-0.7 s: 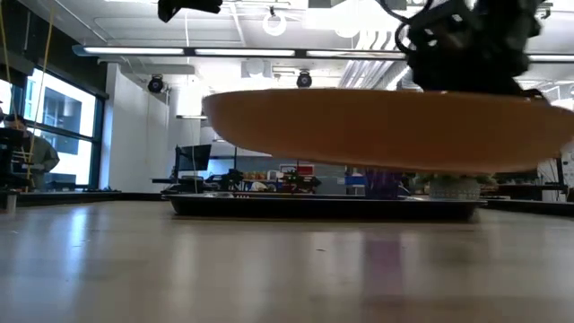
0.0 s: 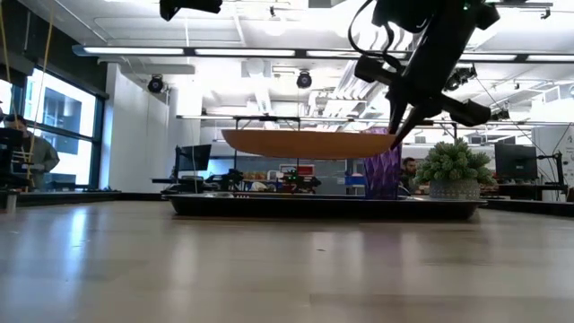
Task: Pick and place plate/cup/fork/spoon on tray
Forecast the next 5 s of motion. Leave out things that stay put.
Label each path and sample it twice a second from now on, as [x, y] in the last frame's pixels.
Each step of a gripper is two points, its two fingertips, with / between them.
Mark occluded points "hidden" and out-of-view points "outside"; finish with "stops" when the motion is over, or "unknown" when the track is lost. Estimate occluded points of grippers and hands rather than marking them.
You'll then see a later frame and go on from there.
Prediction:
round brown plate: [309, 144] [318, 163] [321, 183] [324, 191] [325, 194] stops
robot's left gripper: [221, 11]/[222, 6] [220, 12]/[221, 7] [220, 12]/[221, 8] [220, 12]/[221, 8] [220, 12]/[221, 8] [220, 12]/[221, 8] [220, 12]/[221, 7] [220, 4]/outside outside [178, 13]/[176, 6] [146, 35]/[143, 28]
robot's right gripper: [388, 147]/[388, 147] [390, 163]/[390, 163] [392, 178]/[392, 178] [392, 189]/[392, 189] [393, 190]/[396, 190] [394, 189]/[403, 191] [384, 157]/[394, 161] [347, 83]/[351, 91] outside stops

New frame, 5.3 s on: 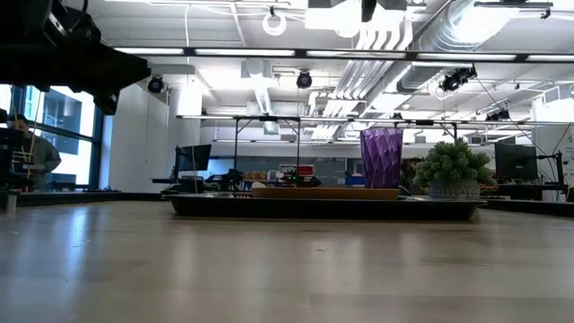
robot's right gripper: outside outside outside [444, 29]/[438, 38] [442, 56]/[437, 64] [440, 95]/[436, 102] [442, 106]/[438, 113] stops

